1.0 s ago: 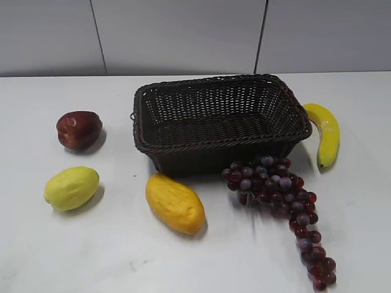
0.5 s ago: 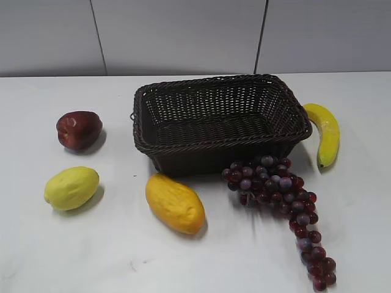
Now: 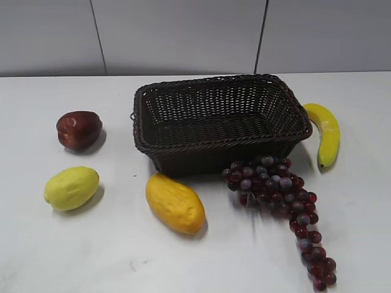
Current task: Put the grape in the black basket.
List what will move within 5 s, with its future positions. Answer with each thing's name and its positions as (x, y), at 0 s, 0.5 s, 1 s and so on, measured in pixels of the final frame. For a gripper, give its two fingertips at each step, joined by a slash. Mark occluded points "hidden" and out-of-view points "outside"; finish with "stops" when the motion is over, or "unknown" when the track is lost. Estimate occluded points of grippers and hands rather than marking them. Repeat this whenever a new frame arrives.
bunch of purple grapes: (284, 208) (284, 208) (284, 208) (285, 204) (288, 194) (291, 185) (344, 125) (300, 31) (262, 67) (242, 114) (239, 120)
black robot gripper: outside outside (331, 211)/(323, 191) (308, 220)/(300, 193) (310, 208)/(303, 182) (313, 197)/(306, 170) (336, 104)/(337, 89) outside (249, 48)/(258, 43) (246, 64)/(264, 64) (343, 60)/(353, 56)

